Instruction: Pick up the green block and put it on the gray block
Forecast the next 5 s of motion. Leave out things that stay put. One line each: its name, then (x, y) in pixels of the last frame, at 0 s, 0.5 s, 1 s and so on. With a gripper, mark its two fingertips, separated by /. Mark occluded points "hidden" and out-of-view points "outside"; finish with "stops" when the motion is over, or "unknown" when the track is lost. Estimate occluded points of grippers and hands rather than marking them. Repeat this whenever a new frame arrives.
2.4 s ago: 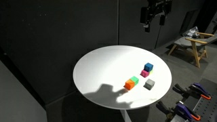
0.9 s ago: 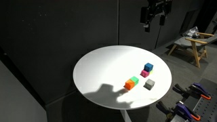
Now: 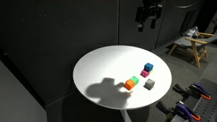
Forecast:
gripper: (153, 29)/(142, 32) (145, 38)/(136, 42) (144, 41)/(136, 44) (141, 43)/(133, 46) (139, 47)/(132, 50) (138, 51)/(131, 55) (137, 55)/(130, 60) (137, 58)/(131, 63) stops

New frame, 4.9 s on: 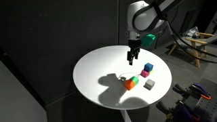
gripper: (137, 59)/(132, 65) (134, 60)/(130, 66) (134, 63)/(131, 70) (132, 64)/(132, 72) (131, 65)/(133, 73) (131, 66)/(134, 73) (131, 66)/(135, 74) (132, 67)/(136, 75) (132, 68)/(136, 76) (132, 70)/(137, 78) (134, 70)/(139, 78)

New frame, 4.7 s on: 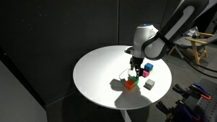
gripper: (132, 70)/(137, 78) (134, 71)/(139, 78) (135, 72)/(140, 79) (135, 73)/(140, 80) (135, 73)/(140, 80) (135, 73)/(140, 81) (135, 74)/(140, 82) (135, 75)/(140, 82) (135, 76)/(139, 82) (135, 76)/(138, 80) (135, 76)/(138, 80)

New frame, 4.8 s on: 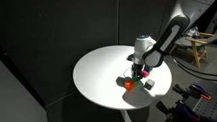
green block: (134, 81) (134, 79) (134, 76) (134, 74) (139, 72) (144, 70) (147, 69) (146, 70) stops
gripper: (135, 76)/(138, 80) (134, 75)/(137, 79) (134, 71)/(137, 75) (135, 68)/(139, 72) (139, 66)/(142, 70) (146, 64)/(148, 68) (151, 64)/(151, 68) (152, 66)/(149, 70) stops

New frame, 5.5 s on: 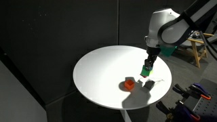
green block: (146, 71) (147, 68) (149, 66) (151, 69) (153, 71) (154, 72) (155, 73) stops
gripper: (151, 67)/(148, 70) (152, 63)/(148, 66) (156, 62)/(152, 65) (159, 65)/(155, 68) (160, 68)/(156, 71) (161, 69)/(156, 72) (162, 70)/(157, 73) stops

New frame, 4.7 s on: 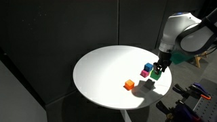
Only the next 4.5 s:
green block: (156, 75) (156, 75) (154, 76) (153, 77) (152, 77) (152, 78) (152, 79) stops
gripper: (163, 72)/(157, 74) (163, 72)/(157, 74) (161, 72)/(156, 75) (159, 74)/(154, 76) (158, 74)/(153, 77) (159, 74)/(153, 77) (159, 75)/(154, 78) stops

